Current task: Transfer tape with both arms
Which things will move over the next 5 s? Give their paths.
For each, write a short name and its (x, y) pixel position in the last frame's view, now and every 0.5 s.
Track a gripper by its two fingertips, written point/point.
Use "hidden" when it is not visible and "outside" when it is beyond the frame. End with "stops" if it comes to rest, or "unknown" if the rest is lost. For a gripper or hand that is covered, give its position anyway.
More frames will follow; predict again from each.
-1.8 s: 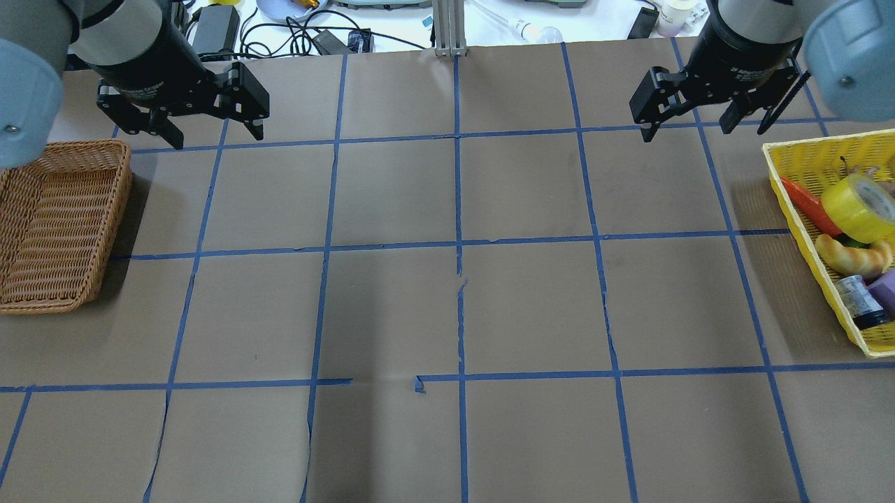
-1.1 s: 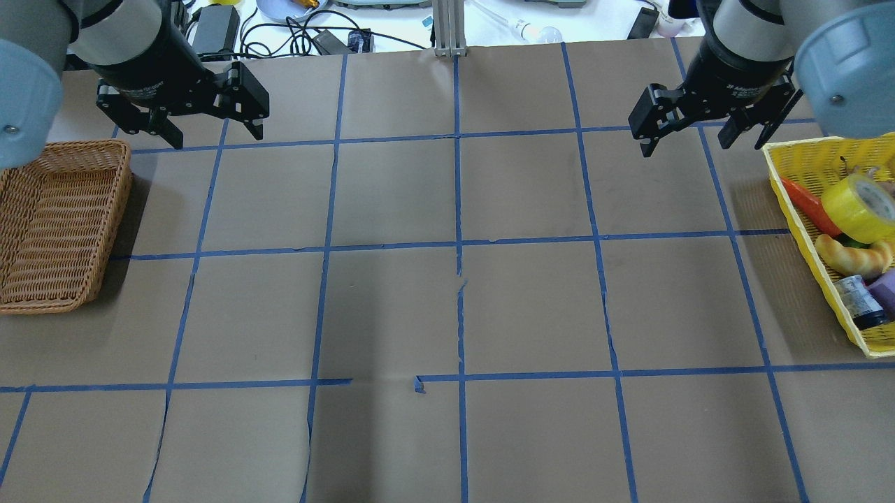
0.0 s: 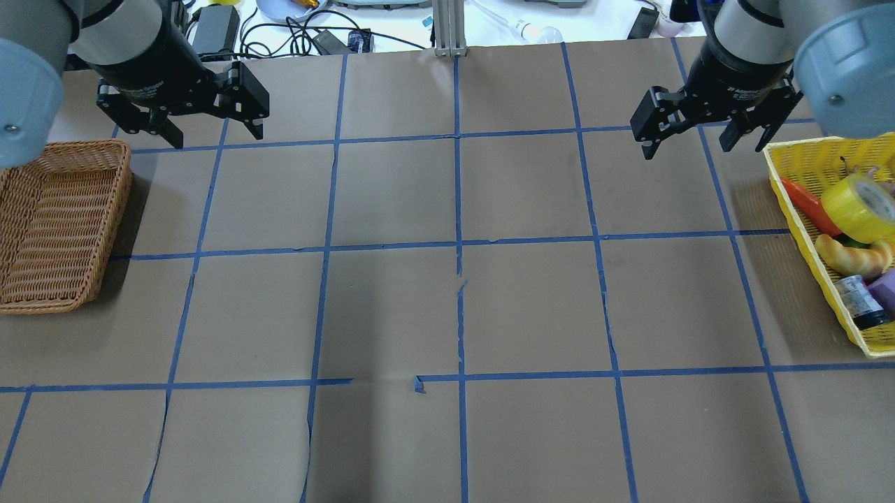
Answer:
robot's right gripper: (649, 153)/(721, 146) (648, 152)/(719, 145) (645, 152)/(716, 146) (645, 153)/(716, 146) (647, 153)/(718, 146) (646, 157)/(717, 150) (652, 155)/(724, 148) (777, 150)/(851, 143) (865, 160)/outside (863, 199)/outside (845, 219)/(887, 214)

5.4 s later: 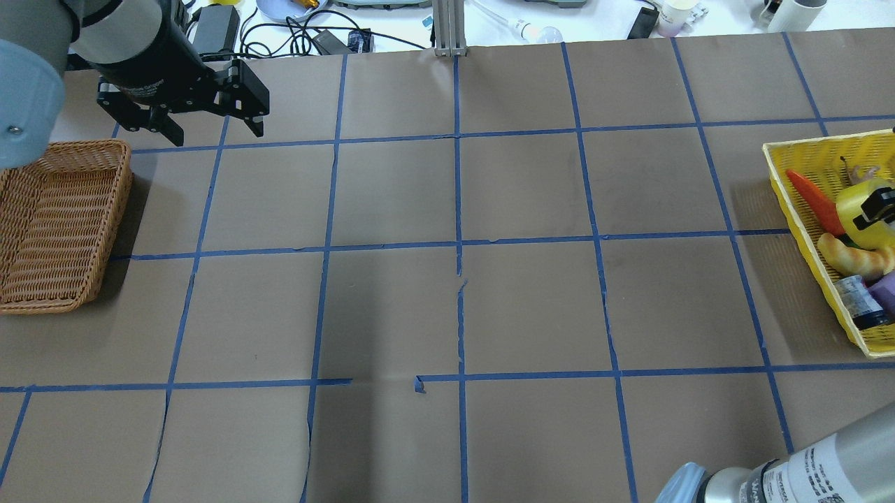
yellow tape roll: (871, 215) (792, 197) (714, 179) (617, 179) (491, 235) (460, 262) (458, 272) stops
robot's left gripper: (185, 140)/(257, 130) (184, 140)/(257, 130) (184, 140)/(257, 130) (184, 140)/(257, 130) (185, 140)/(257, 130) (185, 140)/(257, 130) (185, 141)/(258, 131) (194, 136)/(264, 126) (293, 167)/(354, 155) (373, 211)/(428, 206) (402, 251)/(452, 244)
robot's right gripper: (862, 223)/(883, 220) (882, 207)/(894, 205) (803, 157)/(818, 155) (573, 168)/(586, 170) (455, 221)/(465, 226) (429, 246)/(440, 251) (425, 249)/(445, 259) (466, 163)/(517, 182) (634, 119)/(699, 123) (677, 125)/(749, 122) (643, 147)/(713, 140)

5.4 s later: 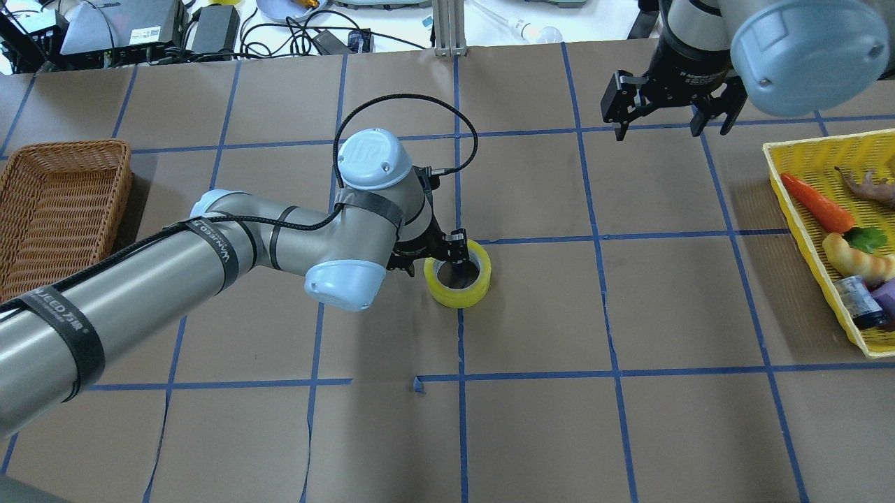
yellow tape roll: (457, 272) (459, 275) (345, 253) (216, 227) (88, 202) (58, 215) (53, 234) stops
robot's left gripper: (412, 269)/(456, 263) (425, 277)/(444, 275) (393, 222)/(405, 222) (247, 160)/(260, 161) (60, 189)/(72, 190) (1, 213)/(11, 215) (22, 226)/(33, 227) (19, 164)/(54, 168) (144, 127)/(190, 124) (240, 162)/(290, 157) (236, 156)/(291, 150)

